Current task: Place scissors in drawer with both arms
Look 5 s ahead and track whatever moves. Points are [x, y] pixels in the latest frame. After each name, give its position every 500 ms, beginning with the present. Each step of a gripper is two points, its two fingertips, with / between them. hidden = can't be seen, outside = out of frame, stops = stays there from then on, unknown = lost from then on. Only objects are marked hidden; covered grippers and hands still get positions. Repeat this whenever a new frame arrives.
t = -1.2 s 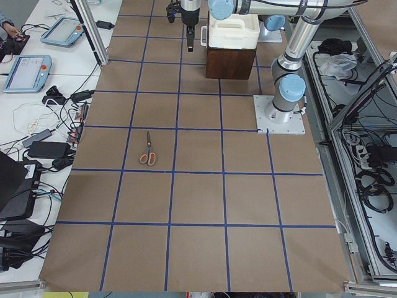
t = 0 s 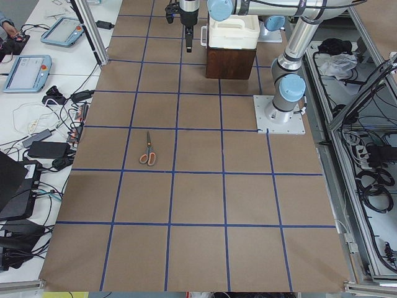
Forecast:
robot's left gripper: [189, 53]/[189, 40] [189, 52]/[190, 40] [188, 58]/[189, 45] [188, 61]/[190, 48] [179, 74]/[183, 62] [162, 98]/[174, 87] [151, 129]/[168, 123] [140, 143]/[158, 143] [145, 149]/[162, 150] [147, 151]/[162, 151] [143, 146]/[156, 148]
robot's right gripper: [185, 1]/outside [183, 1]/outside [181, 11]/[195, 6] [181, 24]/[195, 20] [183, 34]/[197, 30] [187, 37]/[201, 33] [189, 40]/[203, 35] [191, 39]/[204, 35] [191, 41]/[205, 36] stops

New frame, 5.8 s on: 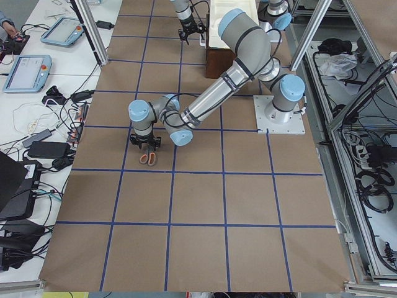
orange-handled scissors: [148, 151] [148, 151] [149, 148] [149, 145] [151, 133] [155, 106] [158, 80] [166, 68] [174, 58] [179, 52] [180, 50]
wooden drawer with white handle: [221, 40] [216, 40] [211, 40] [207, 40] [202, 40] [198, 40] [193, 40] stops
robot's left gripper: [142, 148]/[155, 149] [143, 149]/[156, 150] [147, 149]/[154, 150] [148, 147]/[154, 148] [149, 129]/[155, 129] [151, 109]/[157, 109] [158, 80]/[164, 80] [173, 56]/[179, 56] [178, 51]/[184, 51] stops
robot's right gripper: [191, 45]/[204, 40] [185, 45]/[198, 40] [180, 44]/[194, 39] [175, 44]/[188, 40] [172, 45]/[185, 40] [169, 44]/[183, 40] [166, 44]/[179, 40] [163, 42]/[176, 38] [162, 42]/[175, 38] [160, 40]/[174, 36] [164, 26]/[178, 22]

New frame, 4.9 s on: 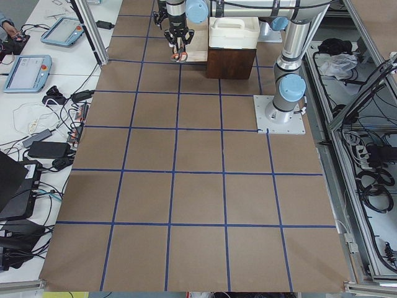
orange-handled scissors: [179, 52] [181, 48] [183, 45] [185, 42] [186, 39] [188, 37] [189, 38] [190, 40] [191, 42] stops
robot's left gripper: [178, 52]/[184, 52] [178, 51]/[184, 51] [181, 44]/[187, 44] [184, 38]/[190, 38] [185, 35]/[190, 35] [186, 37]/[191, 36] [187, 38]/[192, 38] [189, 41]/[194, 41] [190, 43]/[195, 43] [190, 44]/[195, 44] [187, 41]/[199, 40]
robot's right gripper: [163, 31]/[176, 27] [165, 9]/[177, 3] outside outside outside outside outside outside stops

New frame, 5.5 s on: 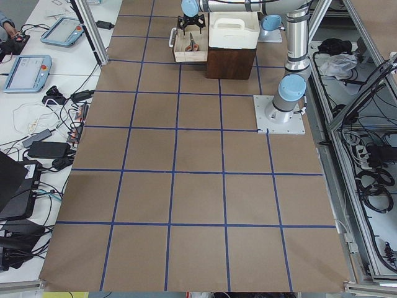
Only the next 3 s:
robot's left gripper: [185, 35]/[200, 34] [178, 32]/[194, 29] [173, 39]/[187, 31] [183, 50]/[187, 38] stops

